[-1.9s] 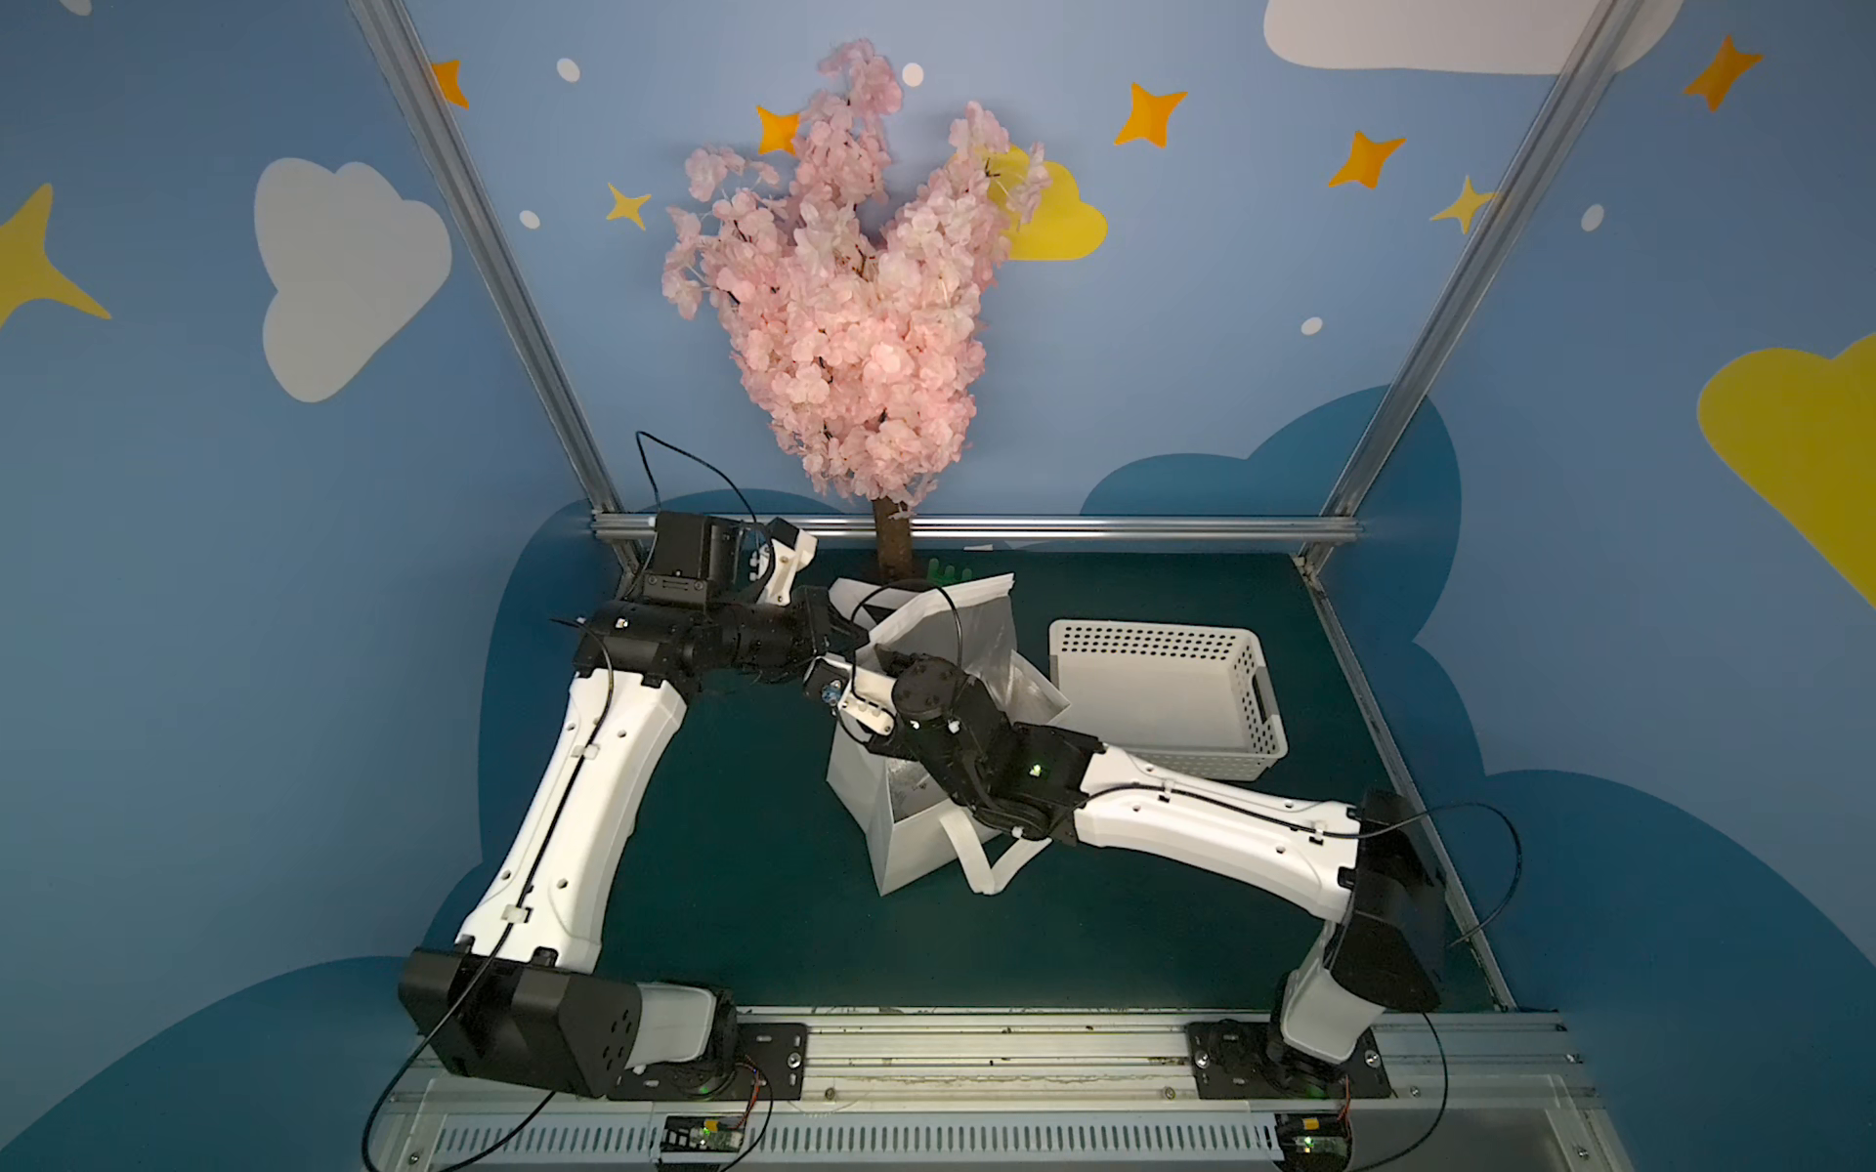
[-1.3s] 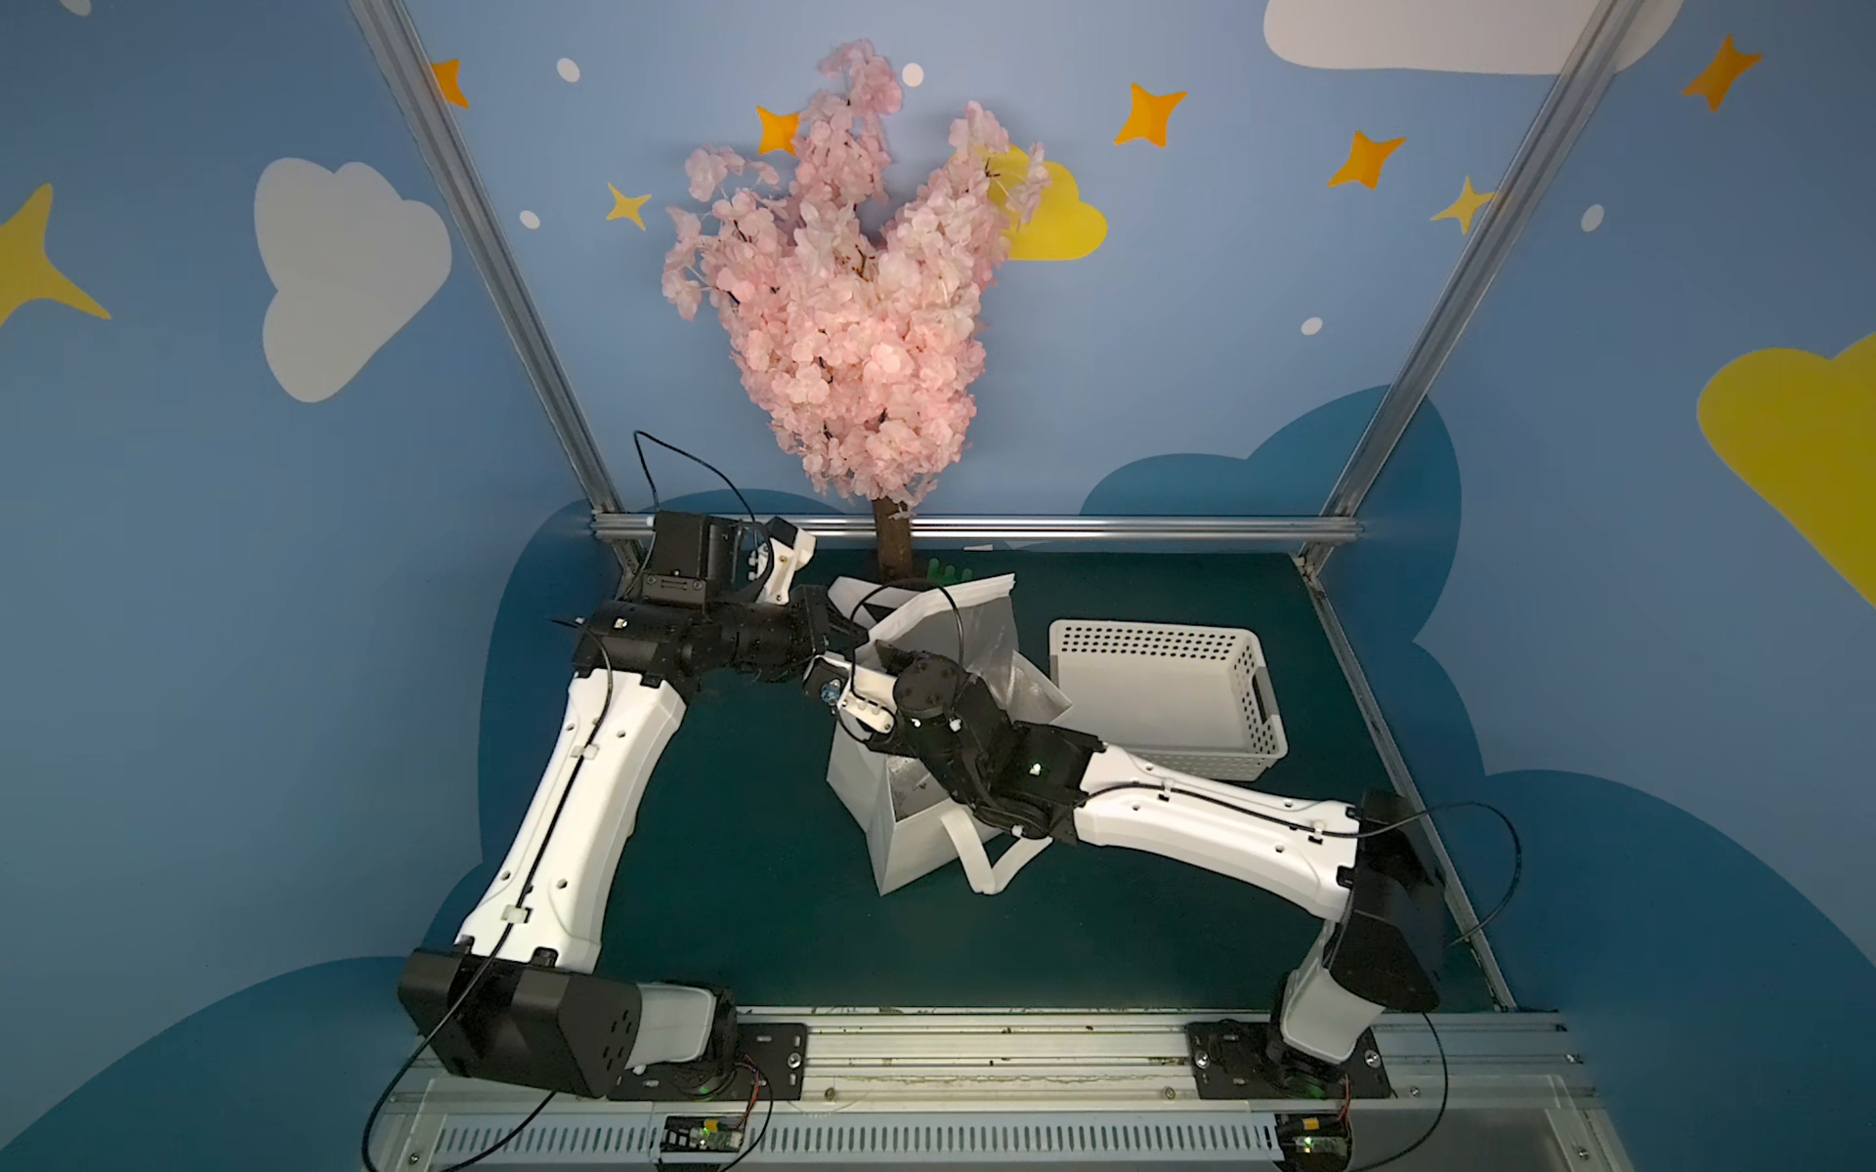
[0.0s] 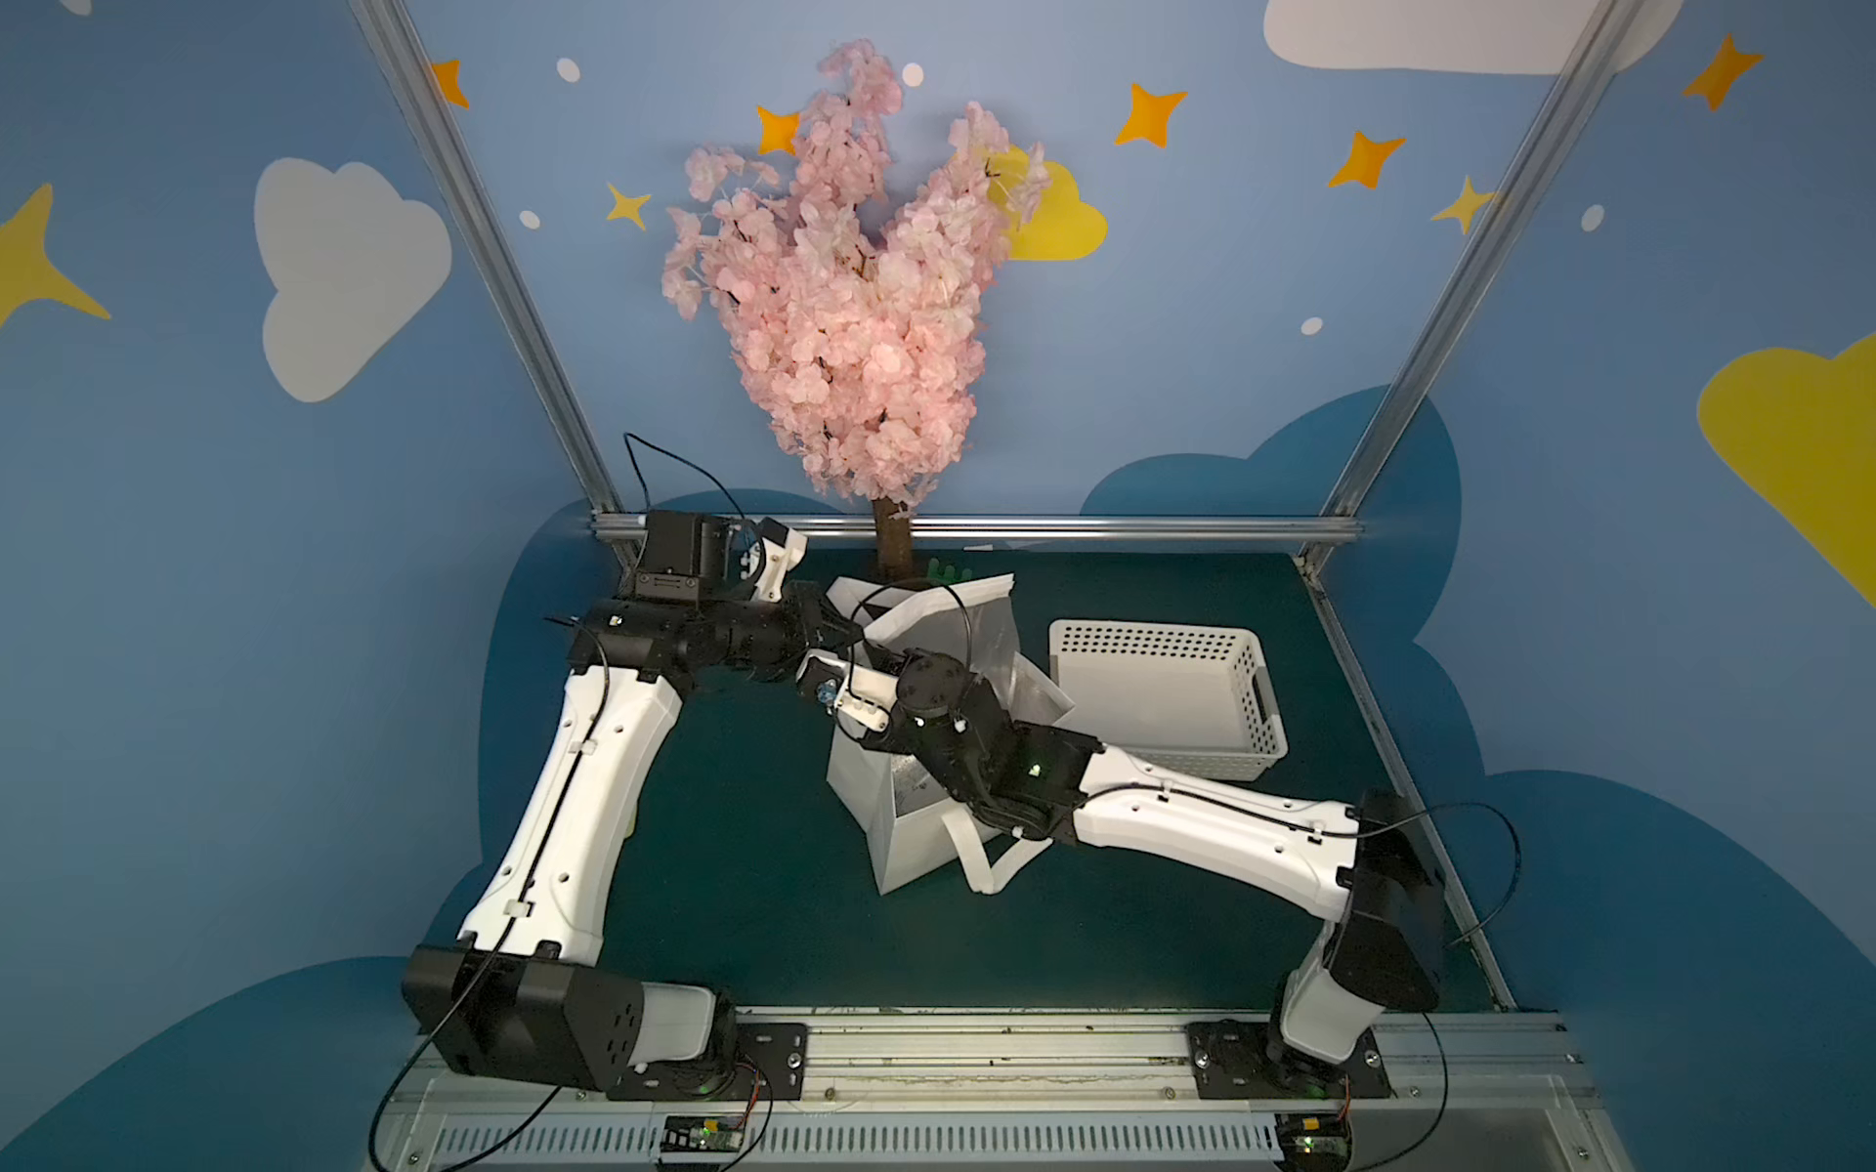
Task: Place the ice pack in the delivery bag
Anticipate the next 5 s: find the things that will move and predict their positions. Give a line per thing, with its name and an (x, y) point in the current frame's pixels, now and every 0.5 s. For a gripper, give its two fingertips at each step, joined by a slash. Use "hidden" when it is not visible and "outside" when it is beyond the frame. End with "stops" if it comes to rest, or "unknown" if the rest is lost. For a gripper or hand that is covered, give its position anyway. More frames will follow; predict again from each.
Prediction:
white adhesive liner strip: (929, 601) (929, 601) (945, 597) (1114, 605) hidden hidden (1240, 876) stops
left gripper: (865, 633)/(865, 639) (865, 633)/(865, 639) (861, 635)/(861, 640) (857, 636)/(857, 642) (856, 634)/(856, 640) (856, 631)/(856, 636) (854, 635)/(854, 640) (844, 618)/(844, 645) (824, 601)/(815, 624) (859, 580)/(856, 601) (929, 598)/(923, 612)
right gripper: (865, 642)/(871, 636) (867, 642)/(873, 636) (949, 633)/(955, 627) (1133, 627)/(1139, 621) (1239, 713)/(1246, 709) (1267, 856)/(1275, 856) (1197, 864)/(1213, 868) (1102, 712)/(1114, 750) (1046, 706)/(1067, 738) (1052, 741)/(1073, 768) (1096, 718)/(1076, 774)

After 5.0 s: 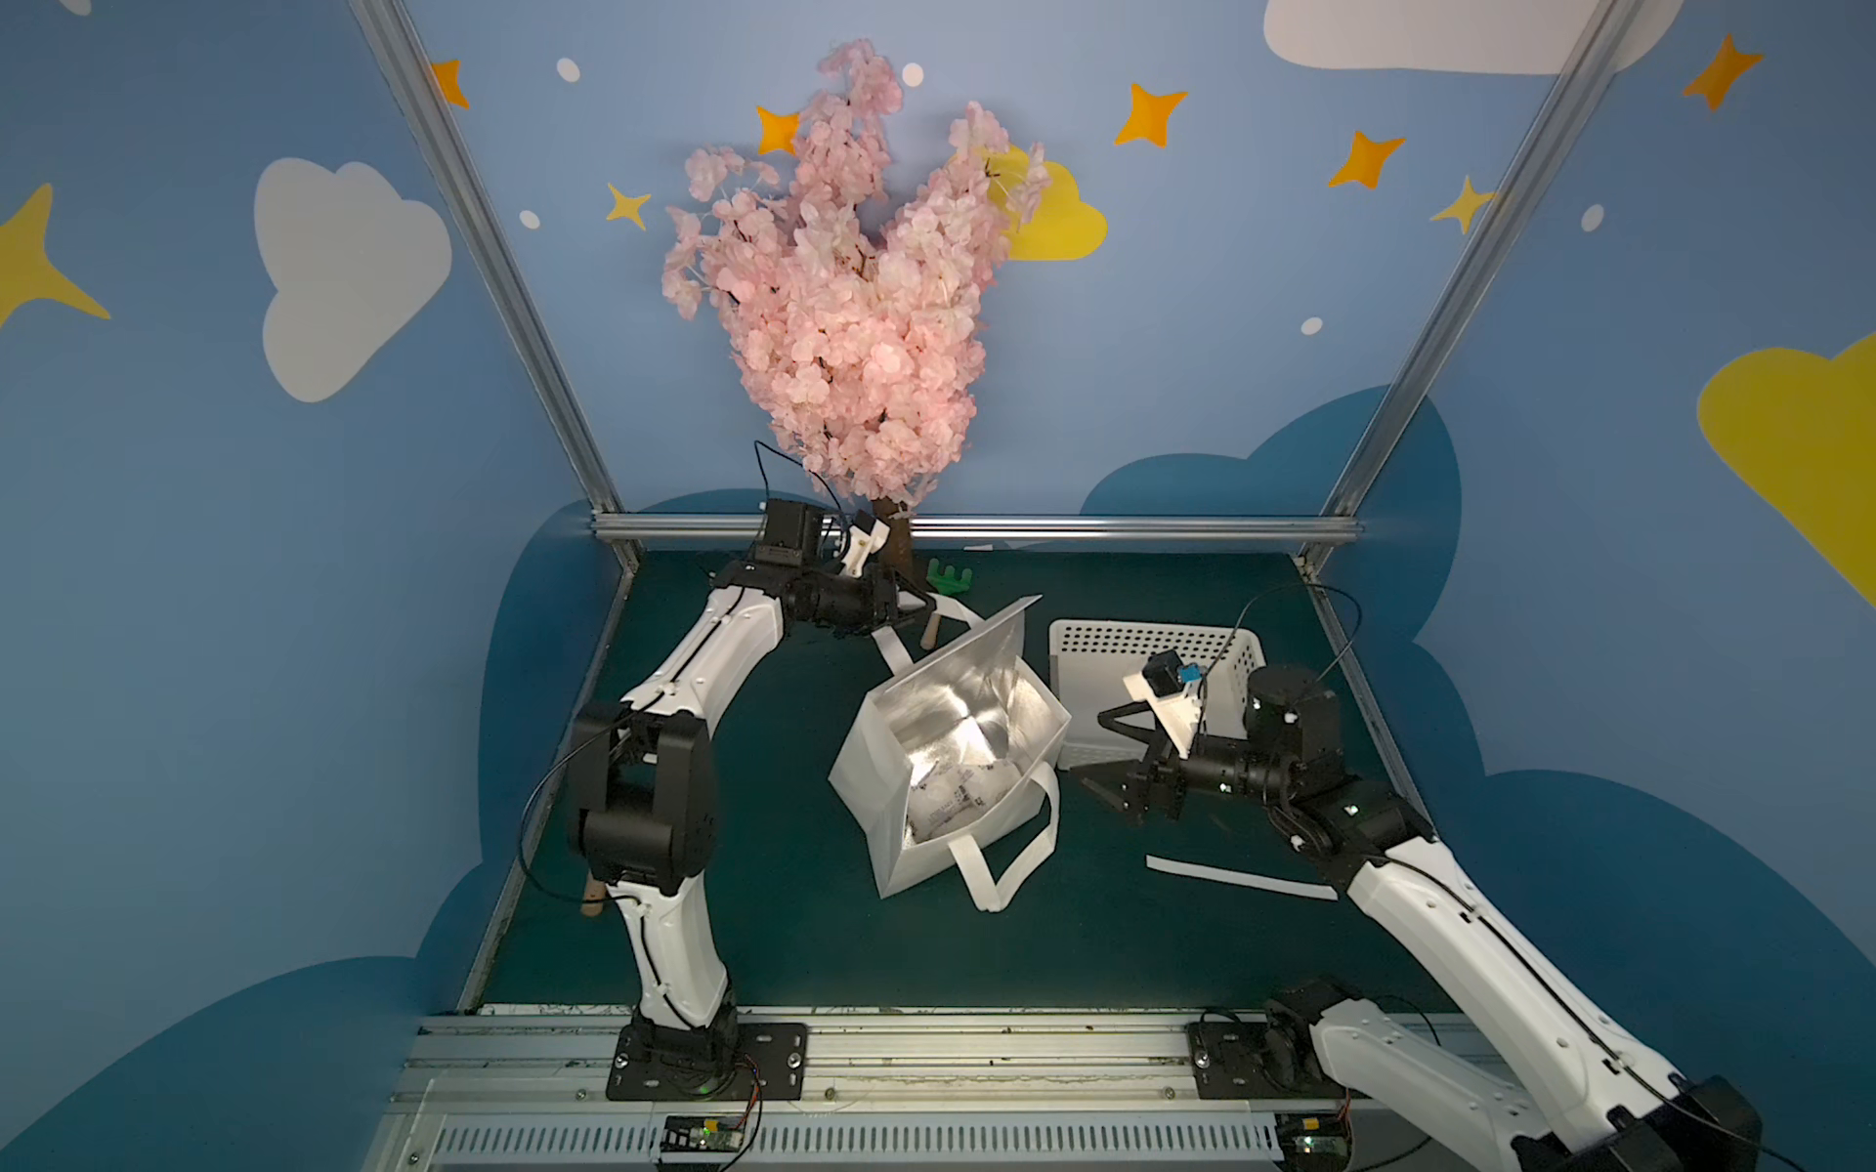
left gripper: (929, 598)/(923, 612) (967, 618)/(961, 627) (982, 648)/(976, 656) (982, 665)/(976, 674) (982, 668)/(976, 677) (975, 672)/(969, 681) (921, 651)/(916, 665) (825, 631)/(821, 654) (812, 671)/(806, 691) (827, 674)/(824, 686) (871, 782)/(868, 794)
right gripper: (1096, 718)/(1076, 774) (1041, 730)/(1035, 750) (1026, 727)/(1032, 744) (1020, 721)/(1029, 738) (1014, 712)/(1026, 732) (1001, 707)/(1009, 716) (996, 695)/(999, 703) (993, 690)/(995, 696) stops

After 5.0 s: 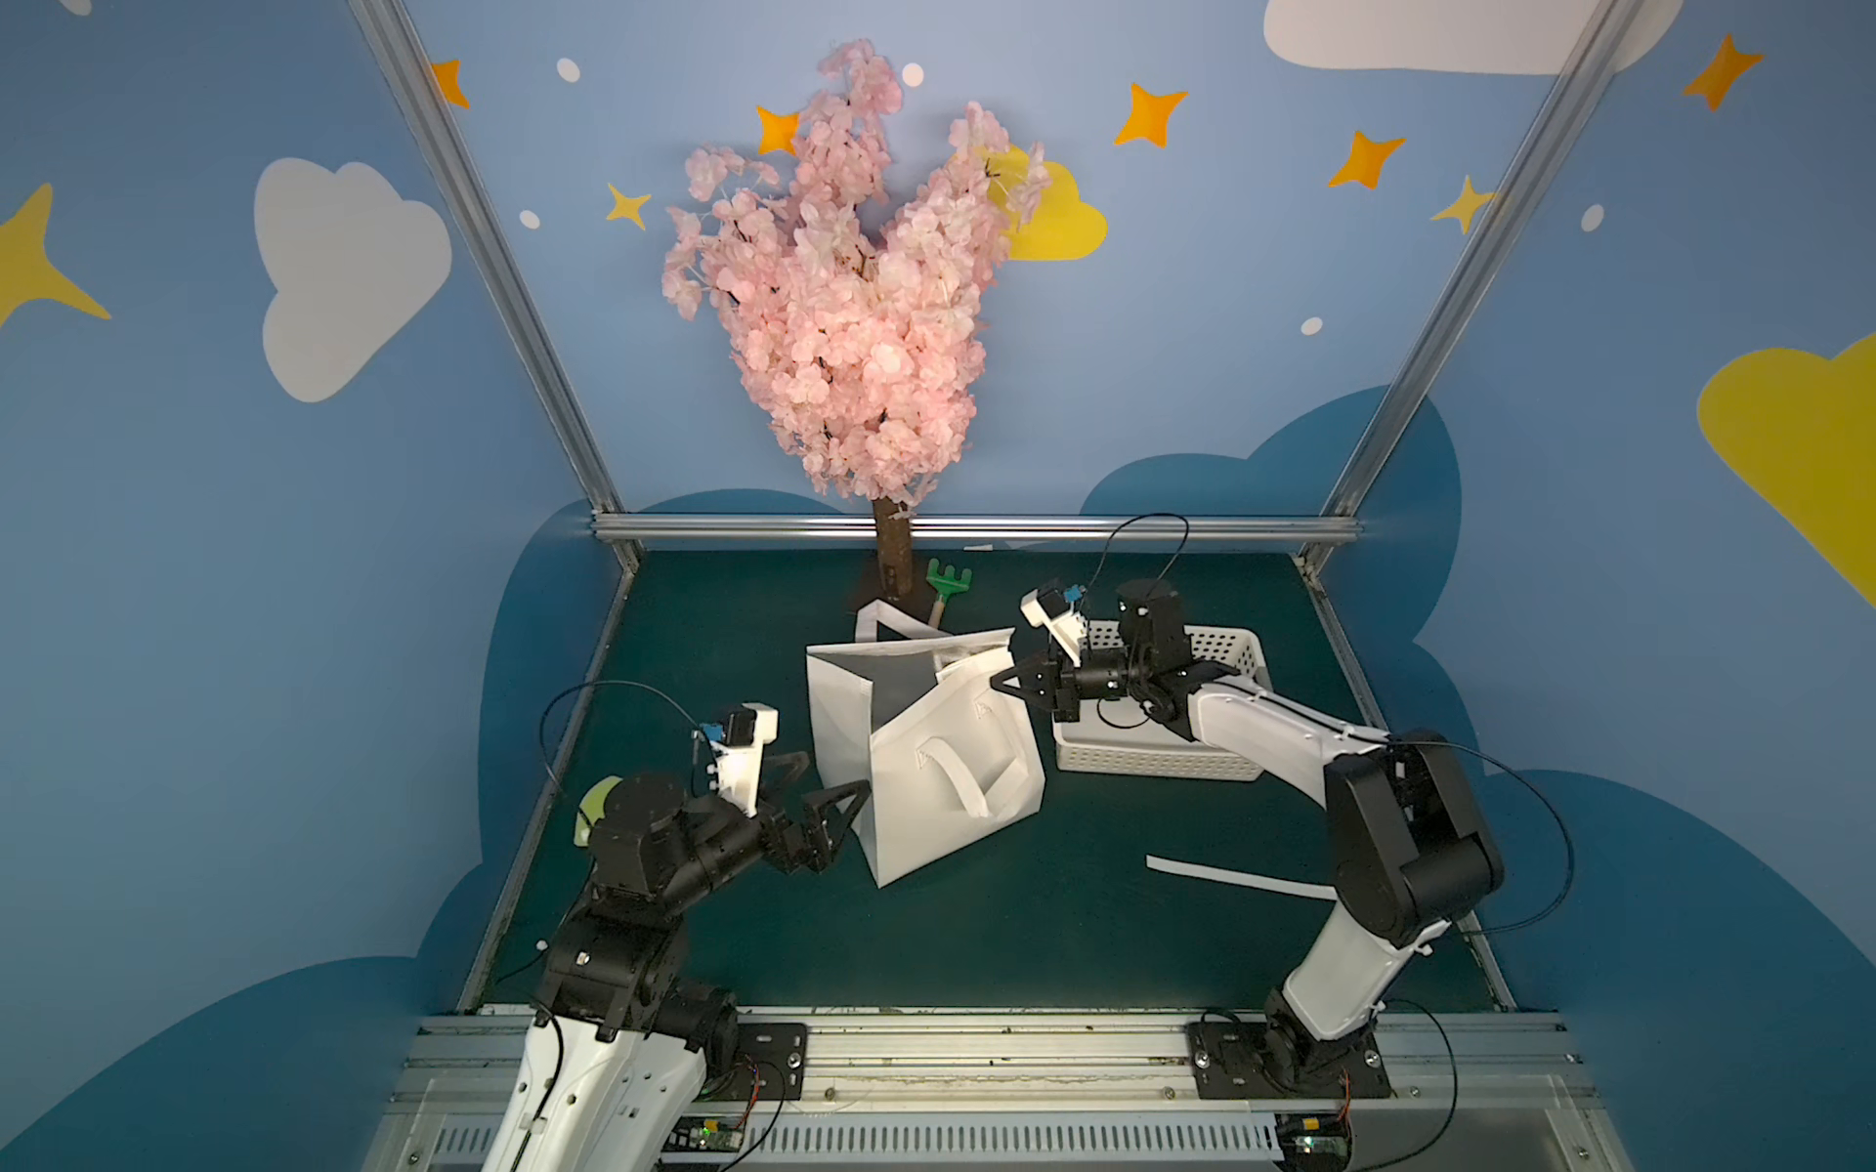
left gripper: (871, 782)/(868, 794) (887, 769)/(885, 778) (861, 722)/(861, 730) (864, 691)/(864, 698) (859, 683)/(859, 691) (869, 687)/(869, 696) (882, 702)/(882, 711) (894, 720)/(894, 729) stops

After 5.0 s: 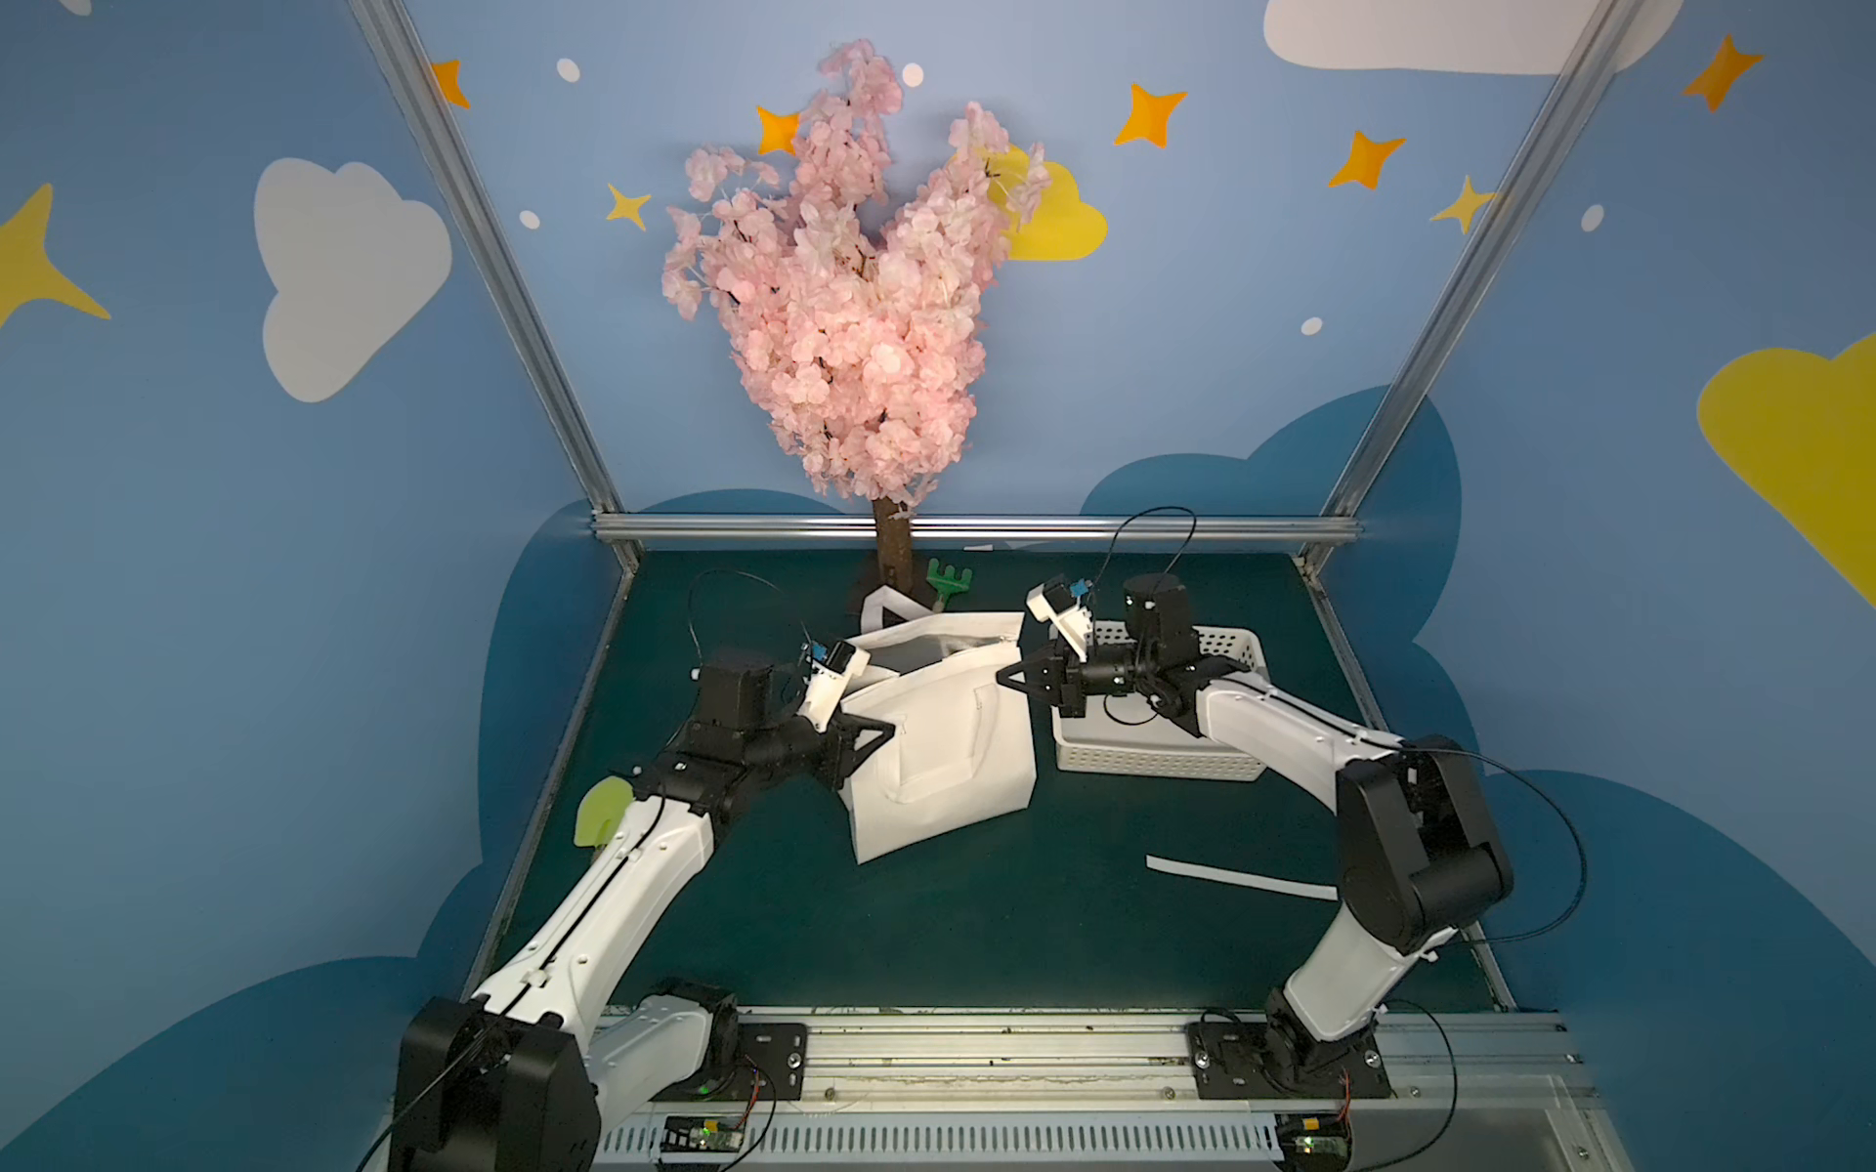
left gripper: (894, 724)/(894, 732) (871, 718)/(871, 727) (874, 699)/(874, 708) (874, 677)/(874, 686) (867, 665)/(867, 674) (878, 673)/(878, 682) (885, 705)/(885, 714) stops

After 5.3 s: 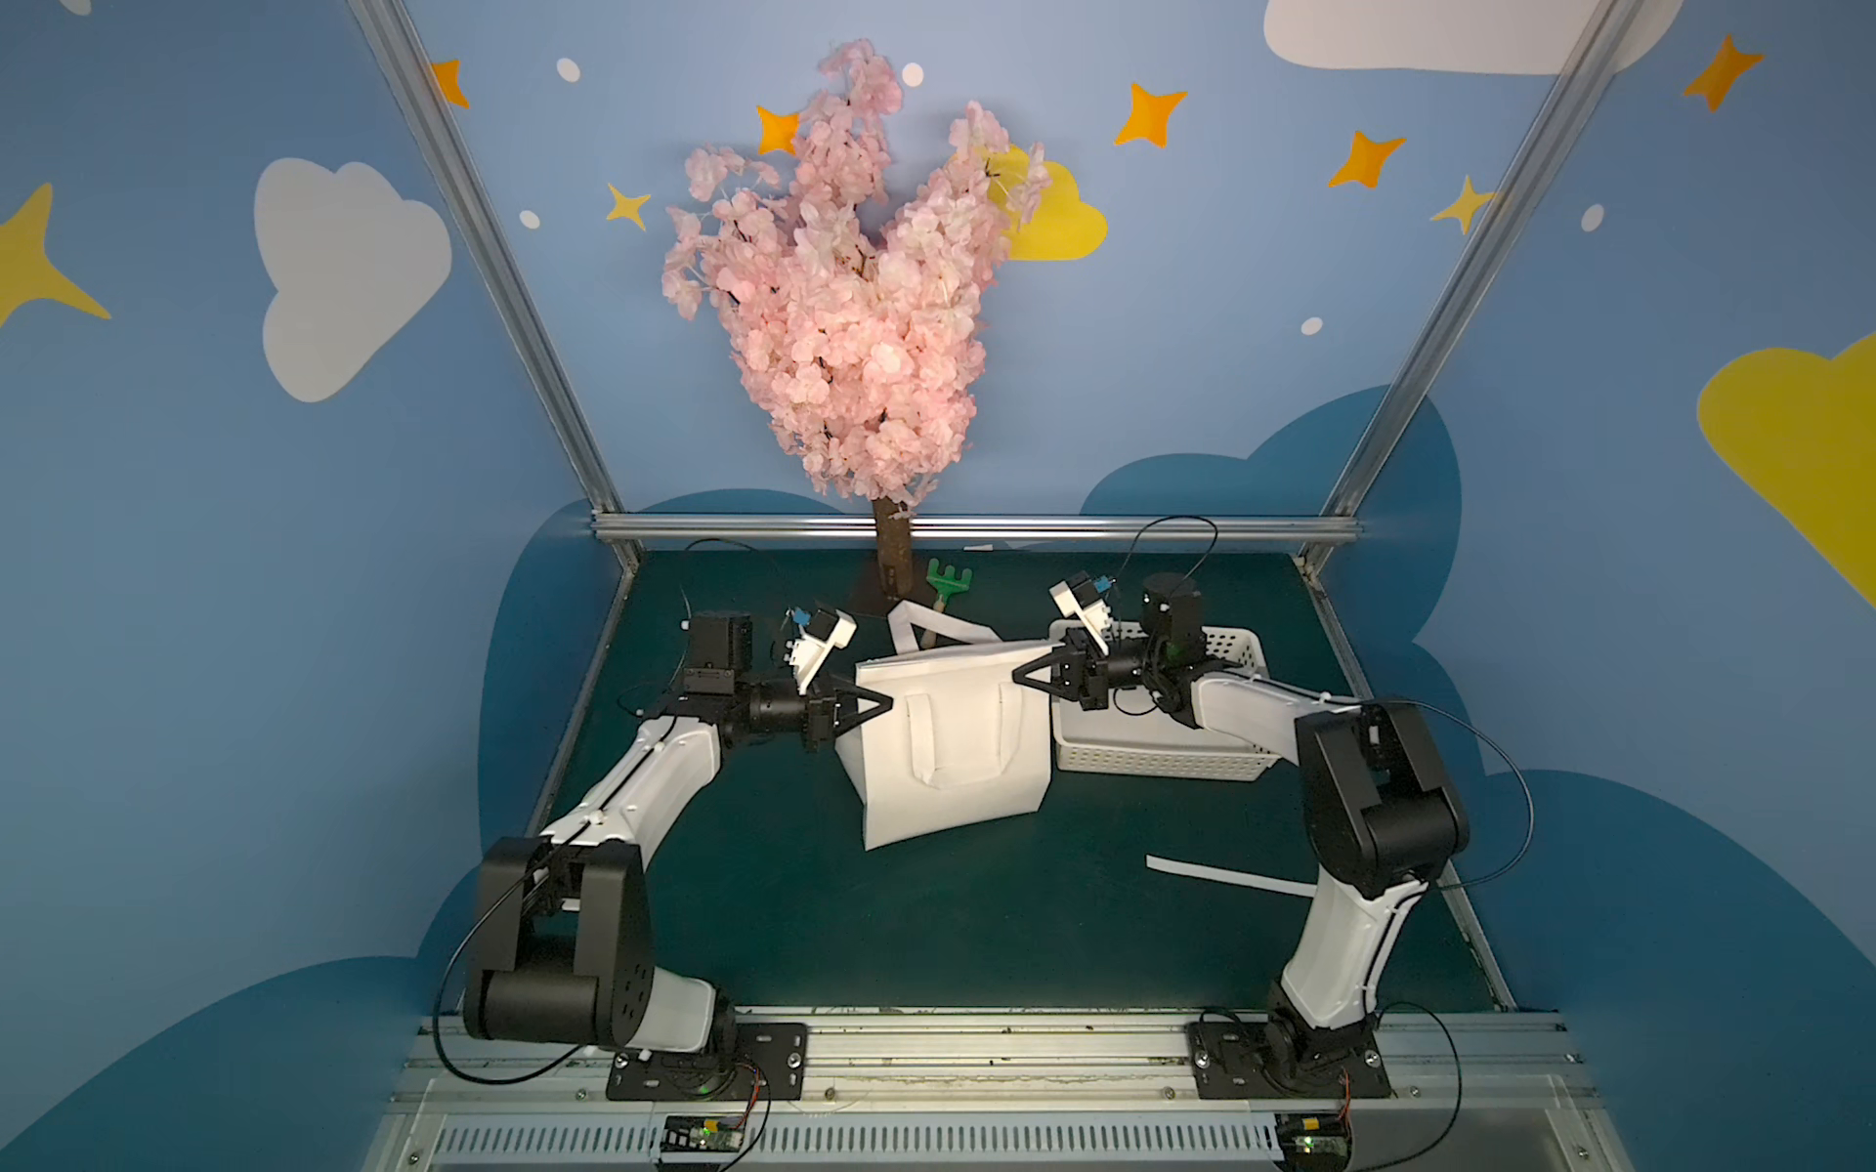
left gripper: (894, 697)/(894, 706) (890, 695)/(890, 704) (871, 653)/(873, 669) (881, 572)/(878, 597) (953, 621)/(945, 635) (966, 656)/(962, 669) (968, 678)/(963, 688) stops

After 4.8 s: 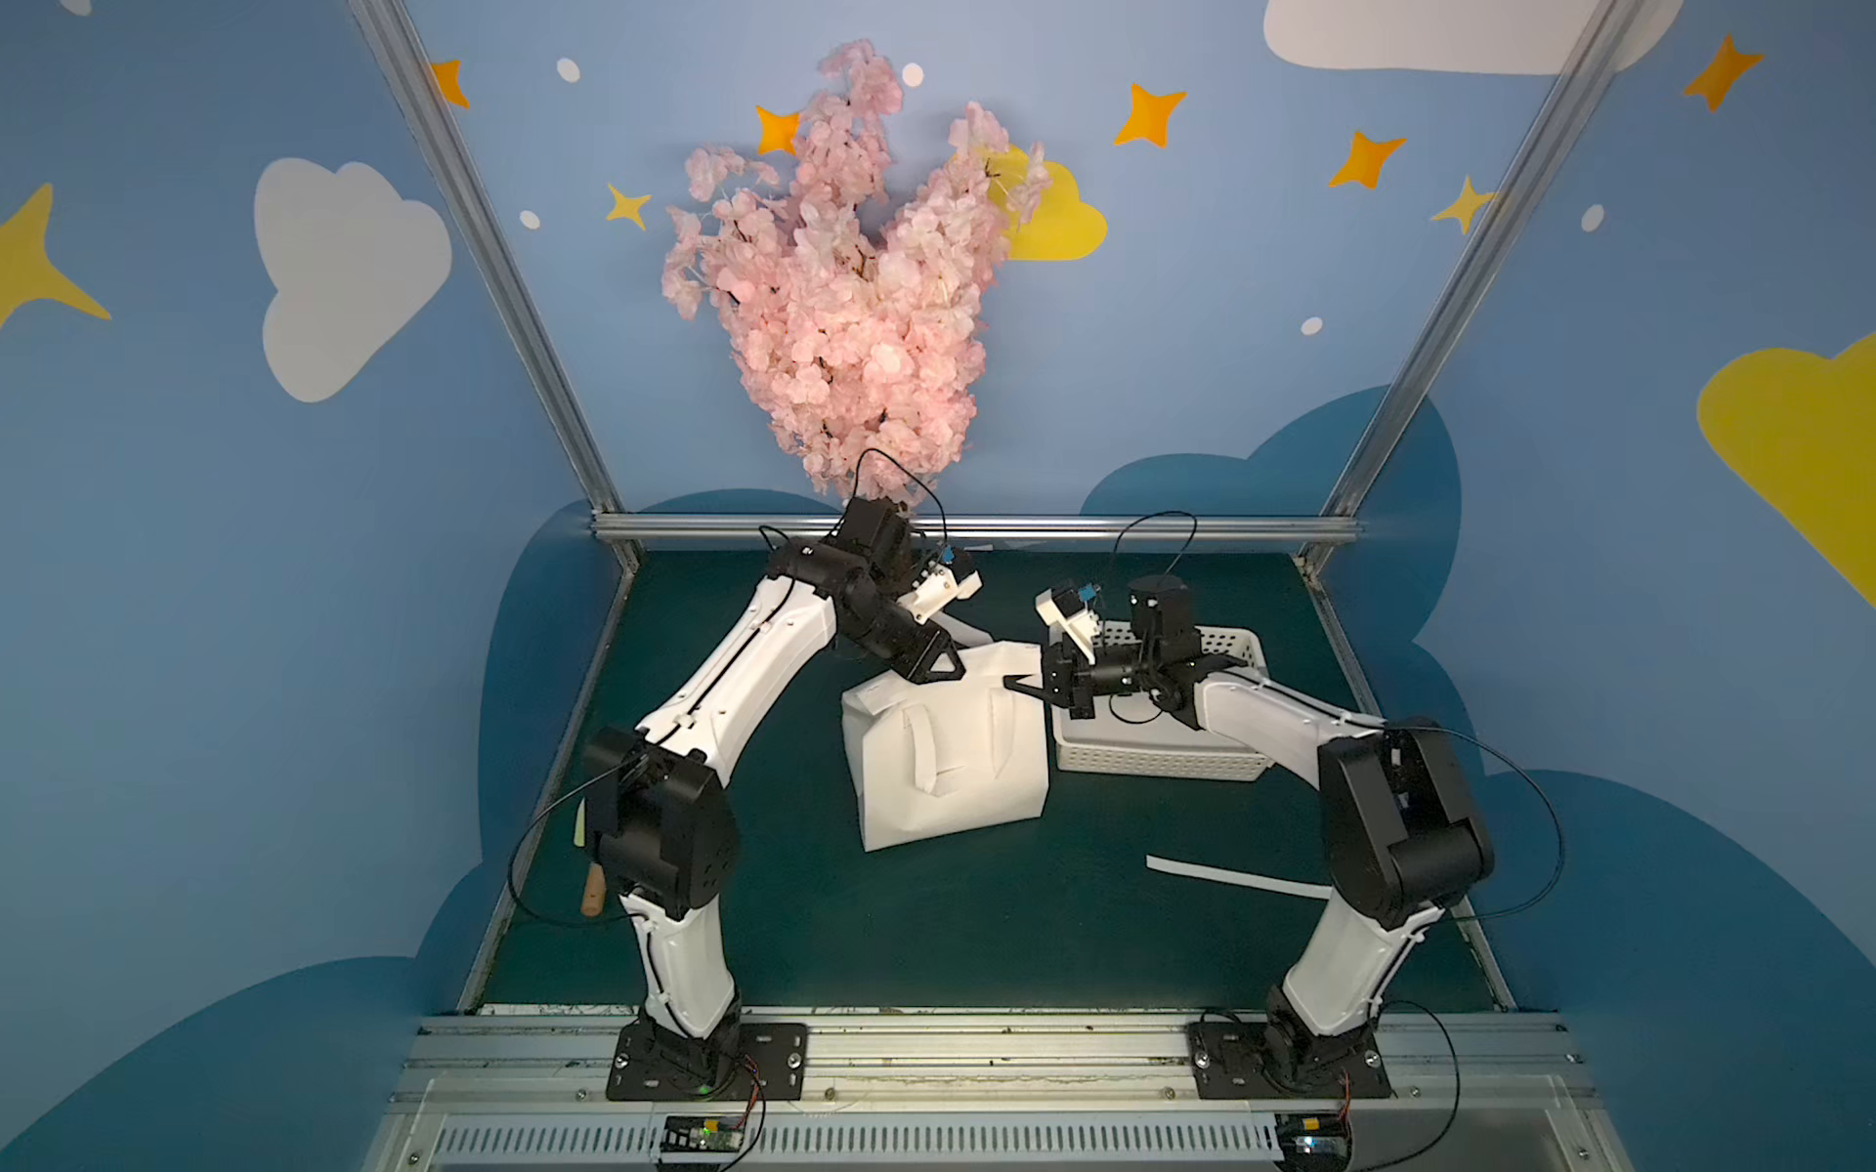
left gripper: (964, 671)/(958, 680) (958, 671)/(953, 680) (958, 671)/(953, 680) (960, 672)/(954, 681) (961, 674)/(955, 682) (966, 674)/(961, 683) (948, 705)/(942, 715) (920, 727)/(915, 738) (895, 708)/(892, 717) (879, 684)/(876, 693) (876, 680)/(876, 689)
right gripper: (1003, 677)/(1003, 686) (1003, 680)/(1003, 689) (1044, 665)/(1032, 700) (1030, 656)/(1027, 685) stops

